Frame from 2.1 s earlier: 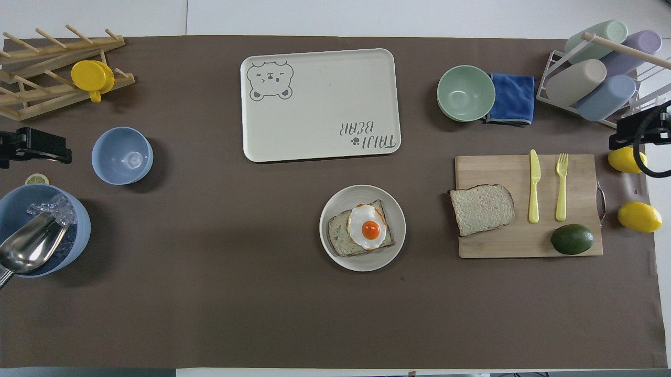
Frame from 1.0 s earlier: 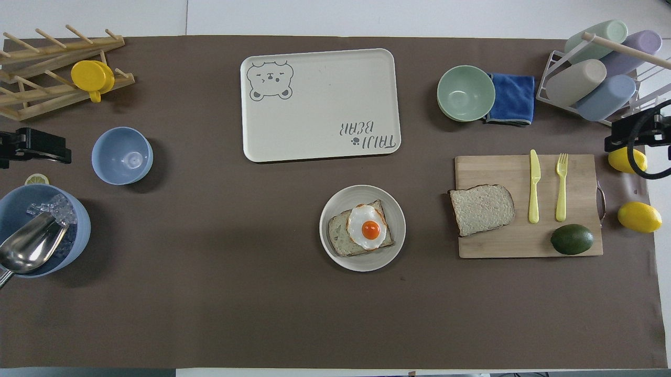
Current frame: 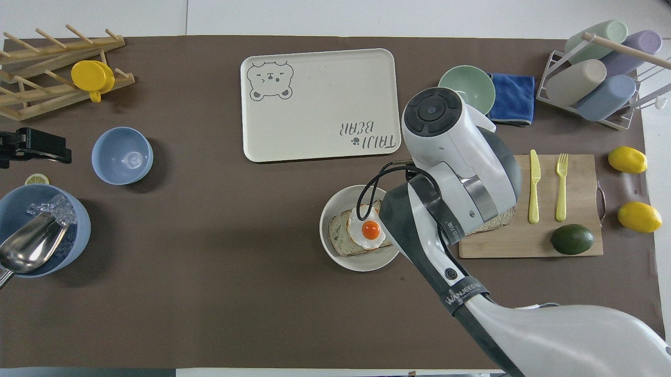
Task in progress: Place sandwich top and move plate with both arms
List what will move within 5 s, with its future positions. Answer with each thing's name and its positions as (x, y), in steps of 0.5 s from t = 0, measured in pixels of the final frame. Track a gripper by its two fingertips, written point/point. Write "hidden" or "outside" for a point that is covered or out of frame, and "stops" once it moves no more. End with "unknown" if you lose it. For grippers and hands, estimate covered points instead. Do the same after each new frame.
plain bread slice: (482, 209) hidden hidden (482, 209) (482, 209) (482, 209) (481, 207) (450, 205) (381, 211) (369, 218) (369, 221)
robot's left gripper: (63, 155)/(4, 160) (63, 155)/(4, 160) (63, 155)/(4, 160) (63, 155)/(4, 160) (63, 155)/(4, 160) (64, 156)/(5, 161) (64, 157)/(5, 162) (65, 159)/(6, 164) (55, 162)/outside (52, 165)/outside (58, 166)/(1, 173)
robot's right gripper: (467, 187)/(427, 188) (474, 200)/(436, 200) (477, 208)/(439, 210) (483, 206)/(446, 210) (471, 207)/(446, 211) (469, 206)/(452, 209) (465, 203)/(461, 203) (436, 195)/(432, 196) (366, 209)/(363, 209) (357, 215)/(354, 216) (344, 222)/(341, 222)

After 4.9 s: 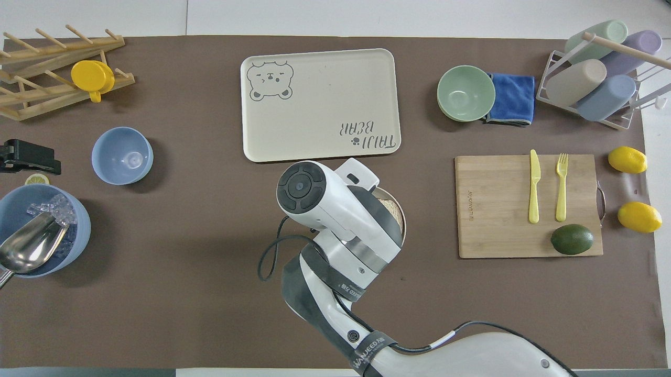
robot's left gripper: (54, 166)/outside (72, 175)/(17, 181) (77, 174)/(22, 181) (137, 167)/(89, 175) (237, 166)/(195, 173) (296, 187)/(259, 190) (317, 204)/(282, 205) (315, 209)/(291, 209) (317, 210)/(299, 211) stops
robot's right gripper: (349, 222)/(346, 222) (343, 220)/(331, 220) (363, 201)/(323, 197) (494, 171)/(445, 164) (629, 194)/(572, 187) (647, 201)/(589, 194) (646, 203)/(589, 195) (659, 200)/(603, 196) (665, 199)/(609, 197) (664, 199)/(608, 197) (670, 195)/(613, 193)

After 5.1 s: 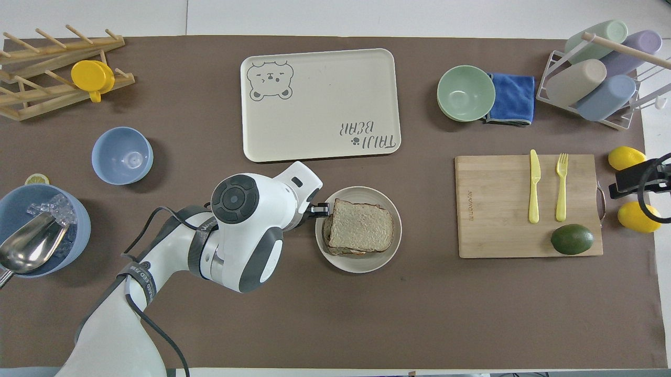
plain bread slice: (361, 226) (361, 226) (361, 226) (361, 226) (362, 226) (366, 219) (351, 202) (329, 153) (317, 104) (308, 86) (312, 90)
round white plate: (359, 229) (359, 229) (359, 229) (359, 229) (359, 229) (362, 226) (349, 211) (329, 164) (319, 115) (311, 97) (315, 100)
bread slice with fried egg: (358, 230) (358, 230) (358, 230) (358, 230) (358, 230) (360, 227) (347, 213) (328, 168) (318, 121) (309, 102) (313, 105)
robot's left gripper: (318, 210)/(302, 211) (319, 209)/(303, 210) (324, 212)/(307, 213) (328, 219)/(312, 220) (326, 221)/(317, 222) (322, 222)/(321, 222) (312, 214)/(310, 214) (284, 170)/(283, 171) (274, 124)/(273, 124) (270, 105)/(268, 106) (278, 112)/(277, 113)

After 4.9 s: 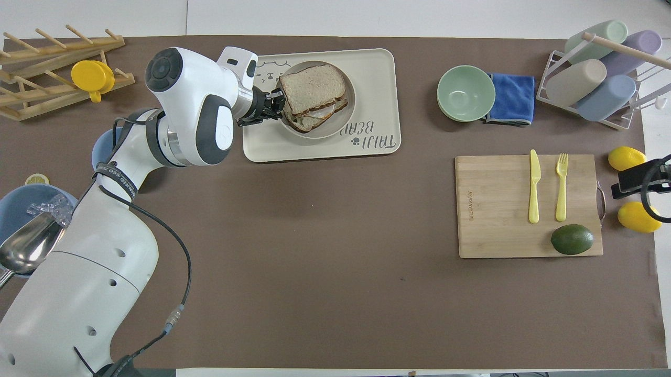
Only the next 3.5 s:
robot's left gripper: (278, 111)/(277, 112) (282, 110)/(271, 116) (265, 95)/(233, 113) (196, 81)/(160, 101) (132, 97)/(86, 115) (60, 150)/(1, 161) (91, 161)/(35, 166) (78, 155)/(20, 162)

